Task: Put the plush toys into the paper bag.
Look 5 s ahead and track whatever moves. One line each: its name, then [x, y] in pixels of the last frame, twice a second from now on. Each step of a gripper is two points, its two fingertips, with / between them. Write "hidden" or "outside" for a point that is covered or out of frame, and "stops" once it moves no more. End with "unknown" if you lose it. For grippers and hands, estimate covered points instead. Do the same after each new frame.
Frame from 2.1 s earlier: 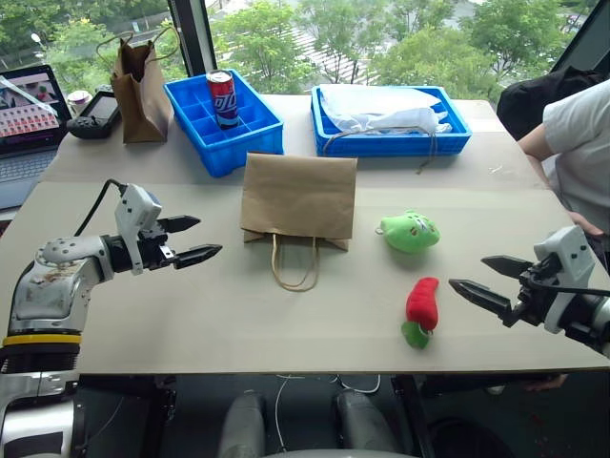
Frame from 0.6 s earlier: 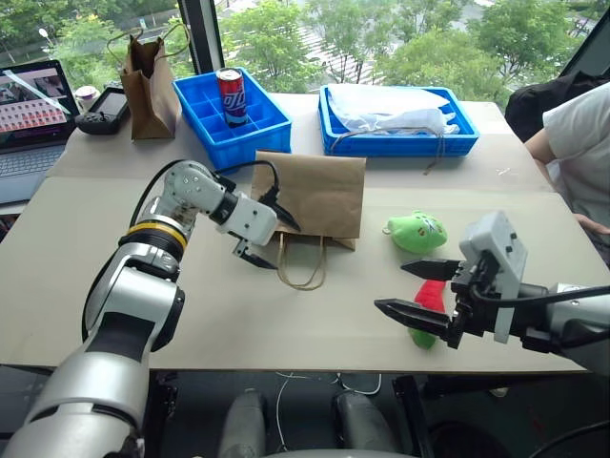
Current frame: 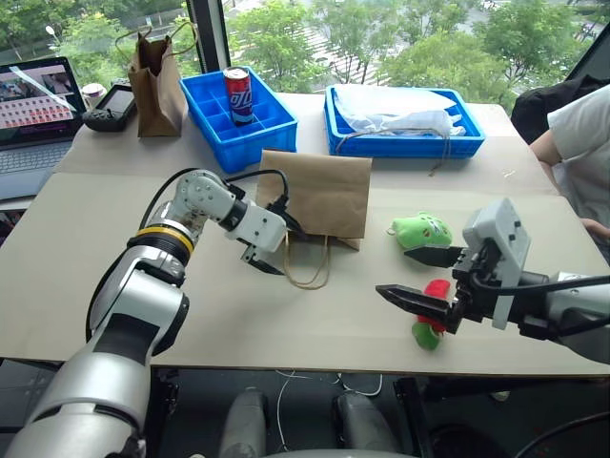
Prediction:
brown paper bag: [313, 200] [317, 204] [322, 208] [318, 208] [314, 206] [316, 203] [318, 198] [321, 199] [318, 199] [286, 219] [265, 235]
green plush toy: [421, 234] [420, 233] [419, 233] [419, 233] [419, 233] [419, 233] [422, 232] [420, 228] [364, 233] [329, 208] [318, 218]
left gripper: [308, 239]/[285, 275] [326, 221]/[318, 238] [343, 199]/[344, 203] [336, 183]/[337, 187] [324, 151]/[325, 154] [324, 146]/[325, 149] [328, 165]/[329, 168] [336, 166]/[337, 169] [344, 166]/[344, 169] stops
right gripper: [403, 253]/[376, 288] [387, 259]/[362, 284] [365, 267]/[345, 281] [346, 261]/[336, 268] [338, 257]/[333, 260] [353, 246]/[347, 251] [425, 205]/[409, 220] [413, 221]/[398, 238] [365, 227]/[355, 238] [330, 204]/[321, 213] [314, 199]/[308, 223]

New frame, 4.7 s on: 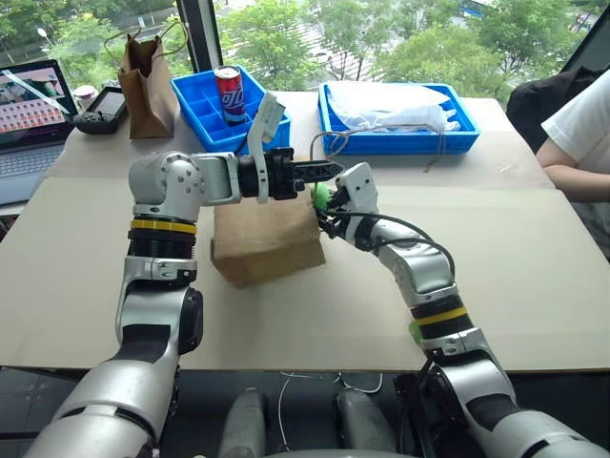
brown paper bag: [267, 231] [263, 239] [258, 239] [255, 239] [255, 241] [252, 241] [287, 216] [325, 211] [330, 209] [332, 211] [335, 214]
green plush toy: [321, 200] [316, 229] [318, 245] hidden hidden hidden hidden hidden [315, 230] hidden hidden
left gripper: [343, 167]/[343, 170] [342, 163]/[343, 166] [335, 201]/[335, 204] [334, 212]/[334, 215] [338, 206]/[339, 209] [339, 200]/[339, 203] [364, 182]/[364, 185] [388, 179]/[388, 182] [364, 182]/[364, 185] [365, 190]/[365, 192] [375, 199]/[375, 201]
right gripper: [320, 198]/[313, 206] [310, 199]/[305, 234] [342, 215]/[323, 241] [339, 227]/[317, 249] [310, 236]/[297, 256] [282, 243]/[274, 262] [301, 225]/[293, 239] [310, 226]/[302, 238] [319, 224]/[302, 239] [360, 256]/[343, 270] [409, 297]/[395, 309]

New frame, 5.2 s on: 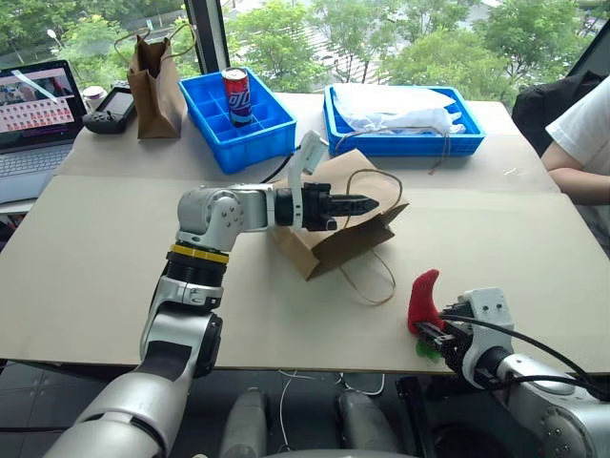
brown paper bag: [336, 215] [325, 219] [311, 223] [297, 226] [301, 221] [307, 219] [303, 219] [296, 217] [295, 214] [303, 202] [325, 200]
red chili plush toy: [425, 314] [411, 285] [386, 256] [356, 231] hidden [335, 237] [333, 235] [329, 233] [328, 226] [325, 206] [315, 202]
left gripper: [378, 202]/[378, 205] [382, 195]/[382, 198] [386, 188]/[386, 191] [391, 182]/[391, 185] [387, 180]/[388, 183] [380, 183]/[380, 186] [372, 177]/[372, 180] [362, 168]/[362, 171] [360, 165]/[360, 168] [343, 152]/[343, 155] [317, 122]/[318, 125]
right gripper: [428, 314]/[416, 324] [413, 283]/[404, 293] [388, 252]/[382, 263] [356, 225]/[353, 237] [340, 226]/[334, 237] [353, 220]/[333, 250] [388, 244]/[367, 261] [375, 274]/[367, 274] [374, 227]/[369, 228] [389, 163]/[383, 165] [345, 107]/[339, 109]

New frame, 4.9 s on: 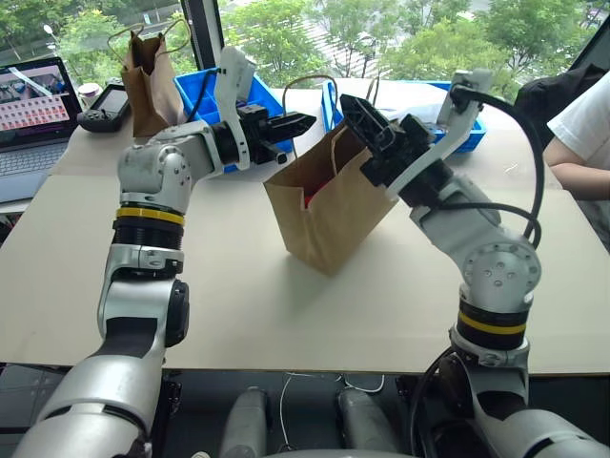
brown paper bag: [330, 198] [312, 205] [312, 205] [312, 205] [316, 205] [315, 209] [317, 209] [324, 206] [332, 202] [327, 223] [316, 232]
red chili plush toy: [315, 202] hidden [301, 201] [301, 201] [305, 203] hidden hidden hidden hidden hidden [301, 215]
left gripper: [315, 117]/[316, 120] [319, 133]/[322, 136] [289, 131]/[305, 141] [214, 161]/[235, 186] [252, 195]/[272, 223] [276, 205]/[298, 231] [286, 204]/[305, 224] [290, 195]/[301, 207] [294, 186]/[297, 190] [269, 180]/[274, 196] [236, 161]/[242, 194]
right gripper: [346, 94]/[340, 96] [344, 147]/[336, 149] [355, 168]/[345, 170] [405, 206]/[383, 221] [340, 216]/[333, 221] [312, 216]/[309, 219] [321, 222]/[317, 225] [362, 242]/[359, 245] [404, 261]/[400, 264] [429, 264]/[426, 267] [434, 263]/[431, 266]

